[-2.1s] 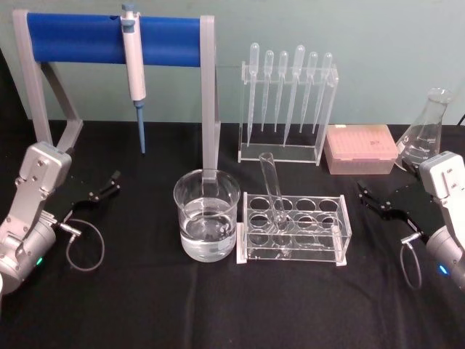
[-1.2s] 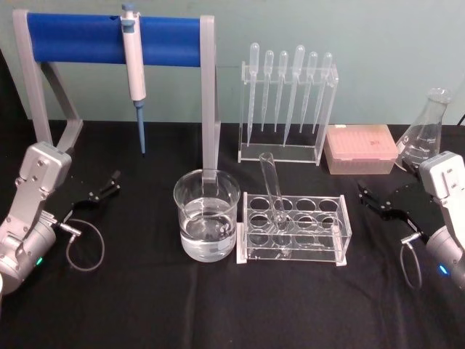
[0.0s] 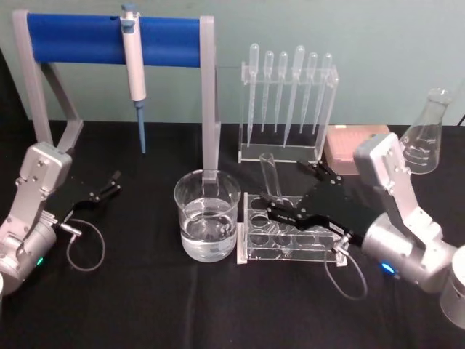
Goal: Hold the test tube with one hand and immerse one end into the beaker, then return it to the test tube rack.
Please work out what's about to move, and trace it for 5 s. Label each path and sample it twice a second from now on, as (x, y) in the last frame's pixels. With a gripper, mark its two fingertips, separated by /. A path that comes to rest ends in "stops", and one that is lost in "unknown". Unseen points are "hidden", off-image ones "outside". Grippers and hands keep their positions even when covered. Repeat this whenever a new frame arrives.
glass test tube: (275, 202) (275, 202) (275, 202) (282, 186) (288, 169) (292, 159) stops
robot's right gripper: (265, 201)/(300, 168) (248, 195)/(278, 163) (255, 187)/(270, 170) (262, 173)/(269, 165) (278, 137)/(287, 130) stops

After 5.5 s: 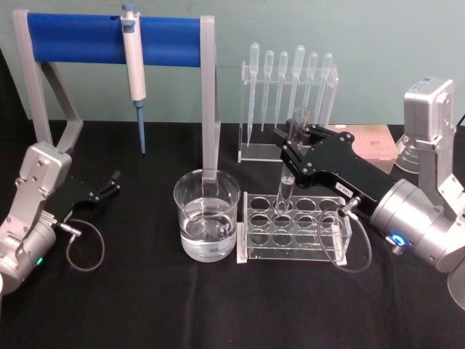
glass test tube: (291, 160) (291, 160) (290, 158) (255, 146) (211, 132) (210, 163) (209, 193) stops
robot's right gripper: (277, 138)/(287, 131) (277, 138)/(287, 131) (277, 138)/(287, 131) (244, 102)/(254, 94) (194, 111)/(203, 104) (194, 157)/(202, 149) (192, 175)/(200, 167) stops

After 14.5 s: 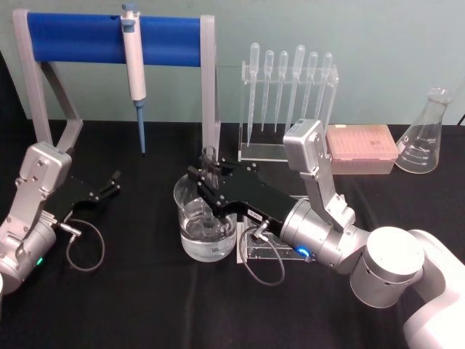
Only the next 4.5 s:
glass test tube: (209, 193) (209, 193) (216, 137) (254, 136) (299, 165) (292, 179) (282, 196) (275, 203) stops
robot's right gripper: (192, 175)/(200, 167) (192, 175)/(200, 167) (194, 124)/(203, 115) (256, 101)/(266, 92) (283, 143)/(293, 136) (277, 156)/(287, 149) (265, 176)/(274, 169) (259, 187)/(273, 175) (299, 214)/(333, 188) (367, 189)/(413, 177)

